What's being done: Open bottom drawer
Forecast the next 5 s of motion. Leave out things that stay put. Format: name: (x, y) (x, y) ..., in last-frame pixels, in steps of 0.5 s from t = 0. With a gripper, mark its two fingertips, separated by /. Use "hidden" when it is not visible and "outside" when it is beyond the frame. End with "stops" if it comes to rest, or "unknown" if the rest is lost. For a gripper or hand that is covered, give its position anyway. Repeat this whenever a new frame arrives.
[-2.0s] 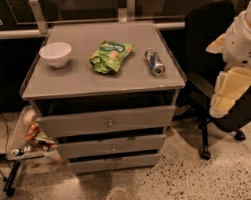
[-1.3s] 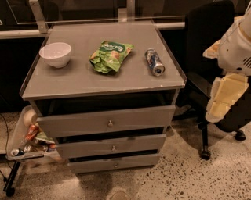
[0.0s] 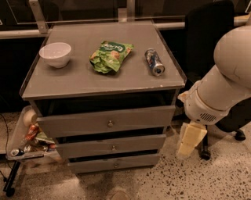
robot gripper with yellow fingers: (181, 157)/(178, 97) (161, 173)/(162, 120) (142, 190)/(146, 143) (140, 190)/(144, 145) (136, 186)/(141, 146) (136, 187)/(140, 149) (134, 189)/(139, 150) (129, 191)/(136, 155) (126, 193)/(135, 160) (125, 192)/(134, 160) (124, 186)/(134, 157)

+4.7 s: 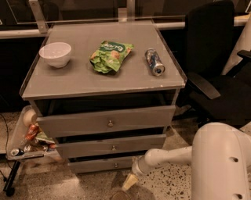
gray wooden drawer: (114, 162) (114, 162) (114, 162) (114, 162) (114, 162) (114, 162) (114, 162) (114, 163) (114, 164) (114, 167) (114, 167)
robot gripper with yellow fingers: (124, 189)/(134, 158) (124, 185)/(134, 156) (125, 183)/(135, 155) (126, 181)/(136, 154) (127, 180)/(137, 154) (126, 180)/(136, 154) (125, 180)/(135, 155) (124, 183)/(134, 155) (125, 186)/(135, 157) (126, 188)/(136, 160) (125, 189)/(135, 162)

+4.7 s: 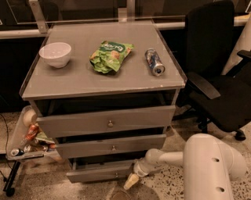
gray wooden drawer: (114, 167) (114, 167) (114, 168) (114, 169) (115, 171) (115, 173) (115, 175) (115, 176) (115, 177) (115, 180) (115, 183)
robot gripper with yellow fingers: (126, 188)/(136, 161) (125, 189)/(134, 162) (123, 190)/(132, 164) (123, 192)/(132, 167) (124, 196)/(133, 171) (125, 198)/(135, 174) (127, 198)/(137, 178) (129, 198)/(136, 178) (131, 198)/(138, 180) (134, 198)/(141, 187) (137, 198)/(144, 194)

